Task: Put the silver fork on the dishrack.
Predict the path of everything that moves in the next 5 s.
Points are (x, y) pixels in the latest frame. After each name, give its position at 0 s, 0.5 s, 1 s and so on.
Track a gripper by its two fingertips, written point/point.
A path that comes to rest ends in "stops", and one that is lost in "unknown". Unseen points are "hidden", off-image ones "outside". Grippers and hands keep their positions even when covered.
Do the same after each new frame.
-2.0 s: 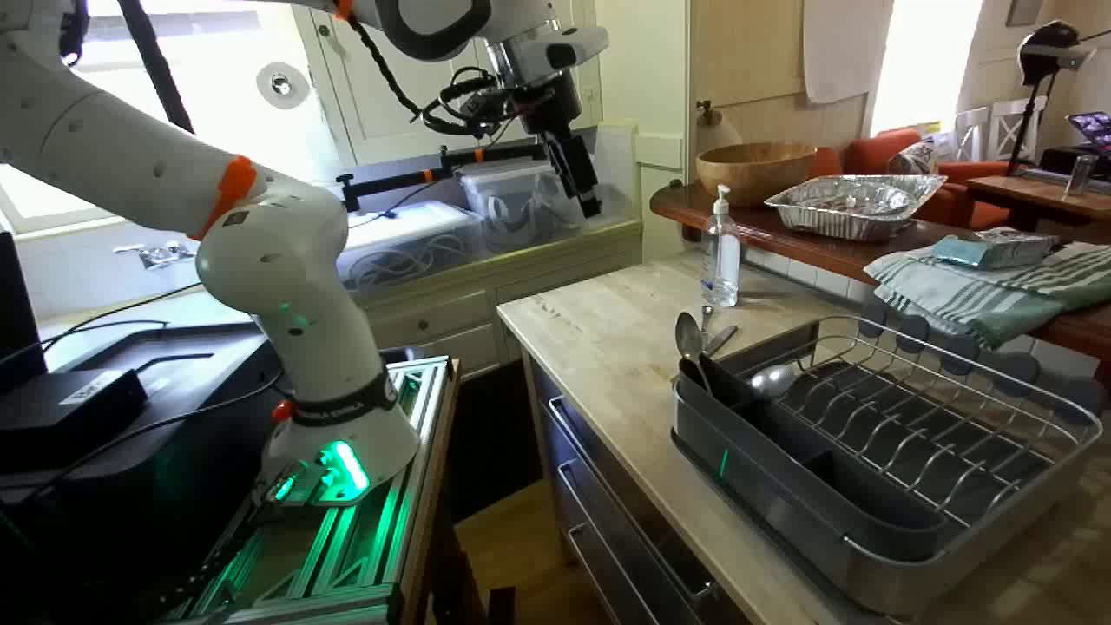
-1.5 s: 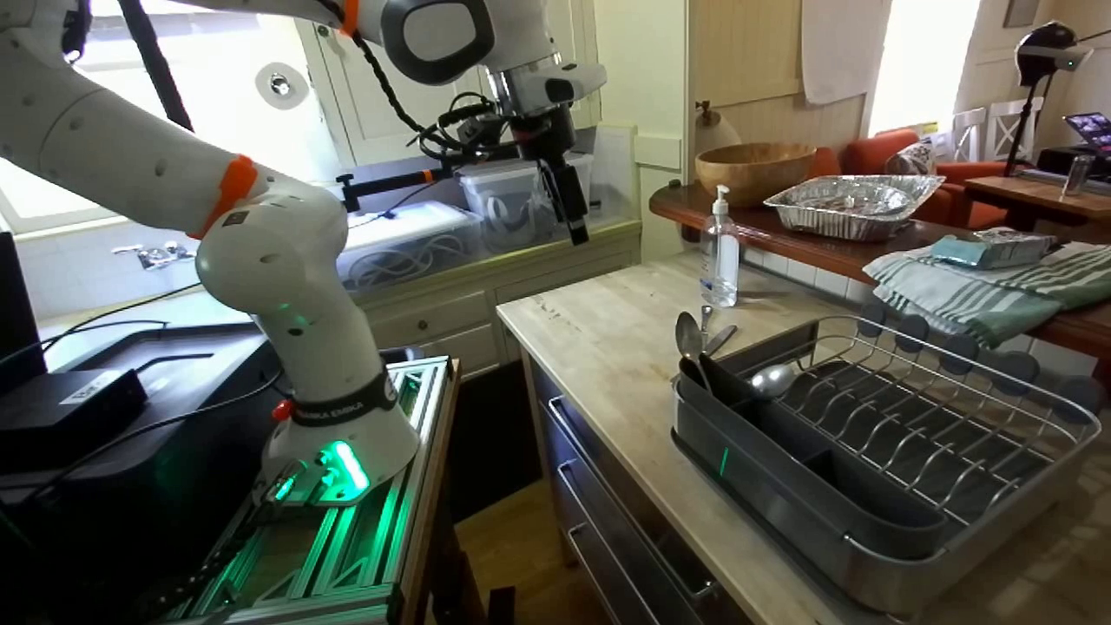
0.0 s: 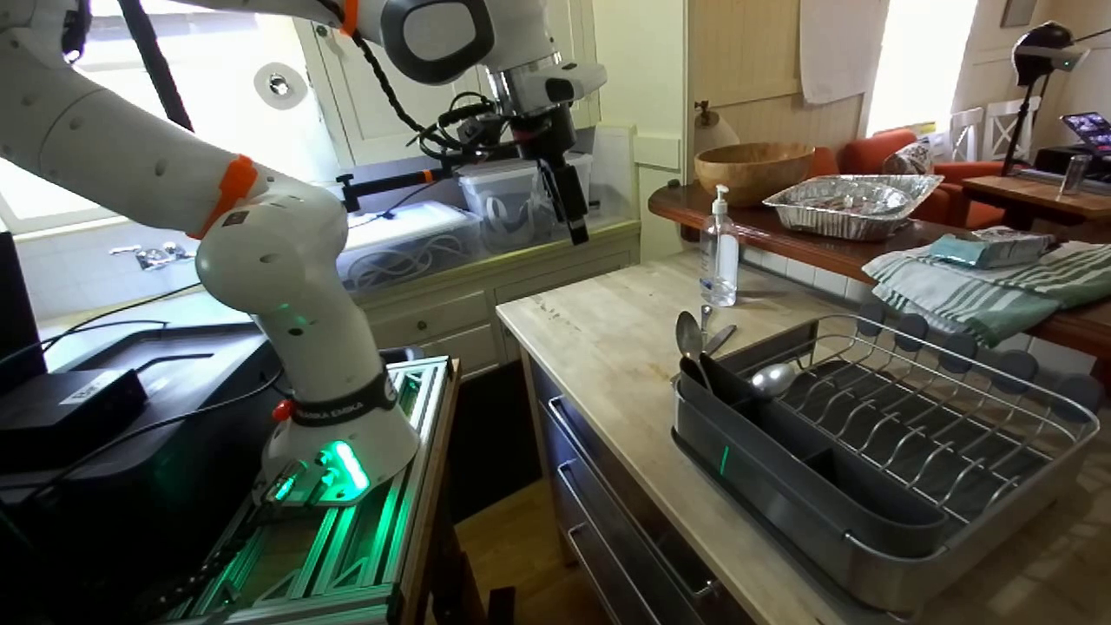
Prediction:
gripper: (582, 244)/(566, 224) (582, 244)/(566, 224) (582, 244)/(566, 224) (599, 227)/(577, 211) (638, 229)/(605, 217) (671, 241)/(629, 231) (685, 248)/(641, 239) (684, 251)/(639, 242) (689, 265)/(644, 255) (707, 283)/(662, 274) (710, 298)/(666, 290)

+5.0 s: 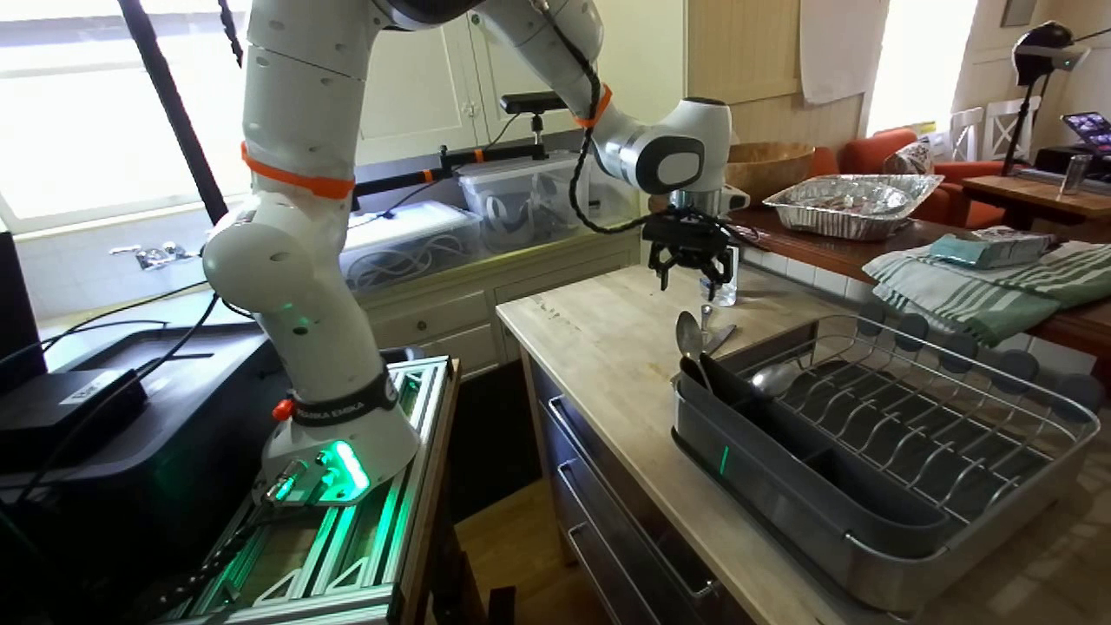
gripper: (710, 298)/(666, 290) (708, 302)/(664, 293) (715, 314)/(672, 305) (719, 324)/(677, 313) (718, 328)/(684, 320) (707, 329)/(698, 327) (706, 325)/(705, 325) (708, 327)/(703, 326) (716, 333)/(689, 327) (711, 332)/(705, 331) (709, 332)/(705, 332)

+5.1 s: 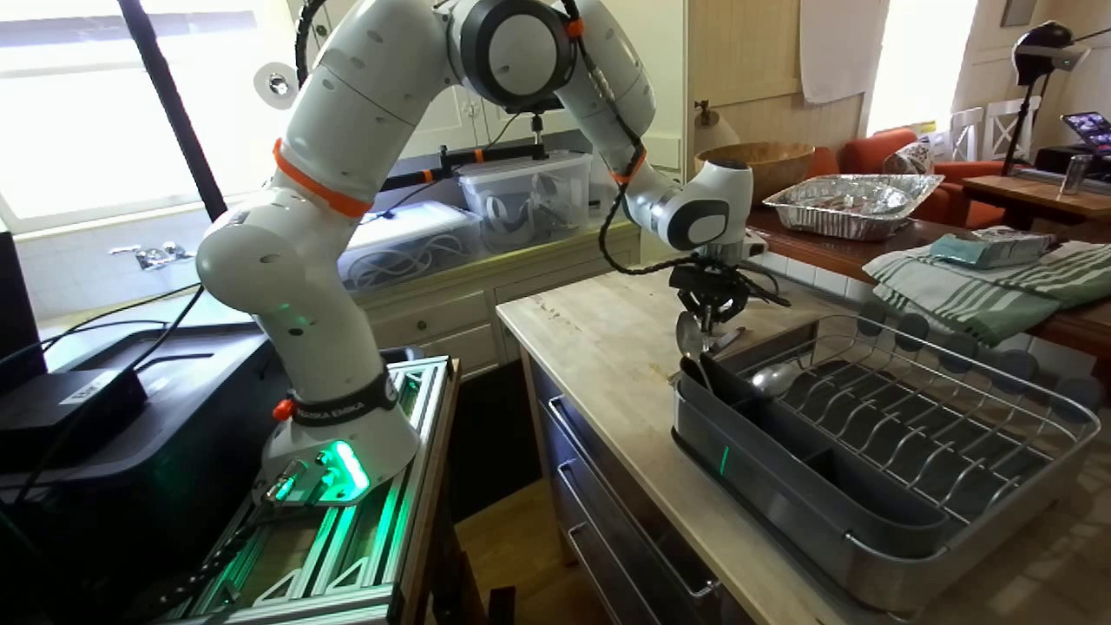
silver fork: (706, 332) (708, 328) (704, 313) (696, 292) (689, 273) (680, 256) (677, 246) (676, 239) (675, 233) (671, 252) (677, 275)
gripper: (709, 333)/(705, 332) (713, 332)/(709, 331) (709, 317)/(705, 316) (702, 296)/(698, 295) (692, 282)/(687, 281) (682, 264)/(677, 263) (678, 239)/(673, 239) (683, 221)/(677, 222) (676, 234)/(670, 234) (667, 257)/(661, 257) (670, 278)/(665, 277)

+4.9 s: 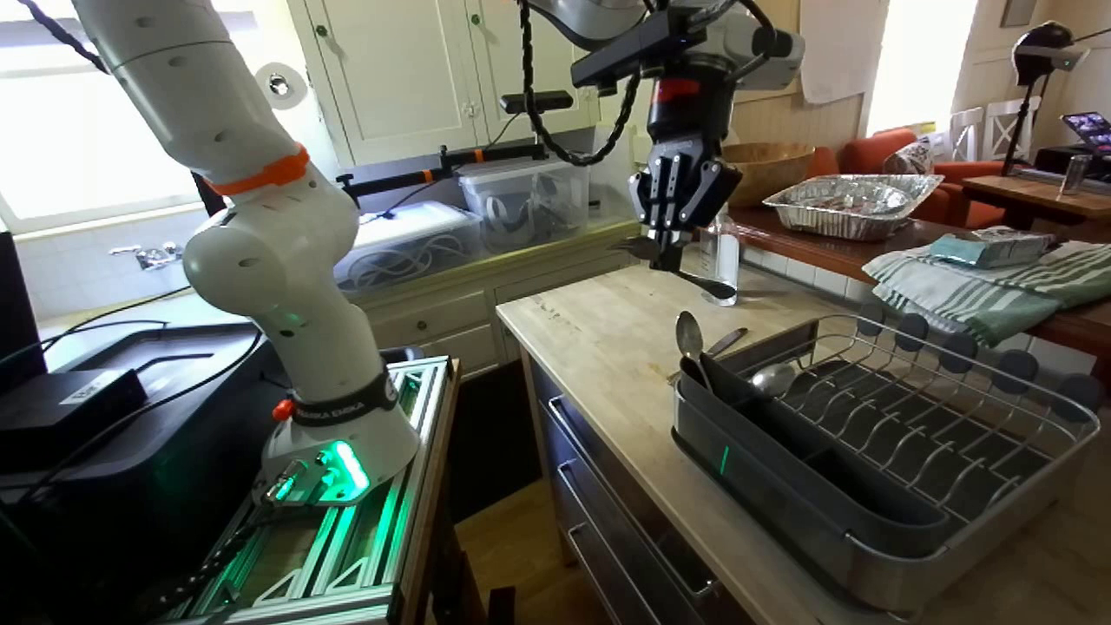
silver fork: (673, 267) (685, 295) (686, 332) (691, 358) (700, 372) (711, 380) (723, 386) (738, 393) (744, 395) (746, 396) (752, 401)
gripper: (669, 272)/(663, 272) (684, 302)/(678, 300) (682, 351)/(676, 348) (685, 369)/(679, 365) (699, 387)/(694, 382) (702, 394)/(696, 388) (714, 400)/(709, 394) (734, 406)/(729, 399) (738, 404)/(733, 397) (723, 400)/(719, 393) (732, 405)/(727, 398)

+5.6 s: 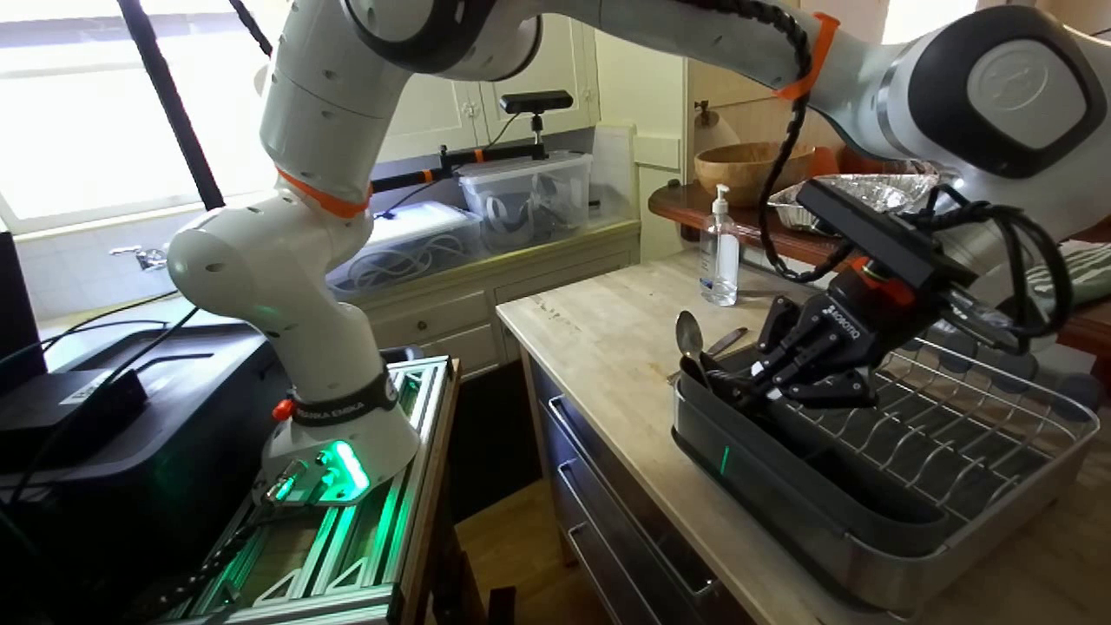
silver fork: (759, 406) (768, 413) (774, 416) (787, 420) (806, 431) (825, 457) stops
gripper: (745, 412)/(741, 405) (751, 414)/(747, 407) (756, 411)/(752, 405) (764, 412)/(756, 399) (798, 420)/(763, 372) (822, 412)/(774, 354) (867, 367)/(806, 320) (900, 296)/(827, 271) (844, 265)/(785, 248) (772, 261)/(736, 243) (718, 277)/(700, 252)

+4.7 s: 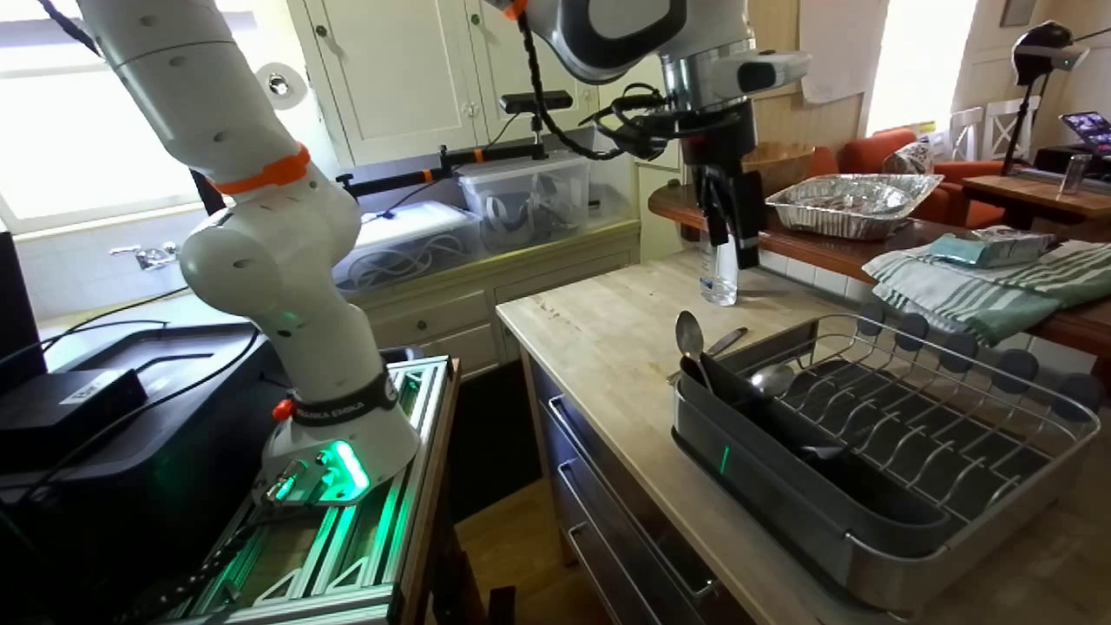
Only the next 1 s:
gripper: (749, 268)/(720, 247) (708, 279)/(693, 252) (693, 271)/(690, 239)

